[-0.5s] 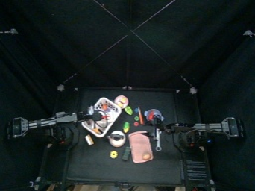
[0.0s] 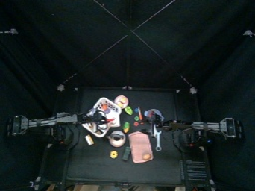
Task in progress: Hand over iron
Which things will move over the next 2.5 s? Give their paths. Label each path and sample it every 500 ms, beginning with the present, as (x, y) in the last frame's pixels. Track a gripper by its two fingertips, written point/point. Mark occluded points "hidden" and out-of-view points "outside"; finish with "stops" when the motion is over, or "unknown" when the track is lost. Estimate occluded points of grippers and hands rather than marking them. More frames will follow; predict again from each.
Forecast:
white toy iron: (112, 121) (120, 126) stops
robot's left gripper: (109, 119)/(109, 123) (115, 123)/(115, 127) (117, 125)/(117, 129) (118, 125)/(118, 129) (118, 125)/(118, 129) (118, 121)/(118, 131)
robot's right gripper: (139, 131)/(140, 122) (131, 129)/(131, 120) (124, 129)/(124, 120) (121, 129)/(121, 121) (120, 127)/(120, 123) (121, 127)/(121, 125)

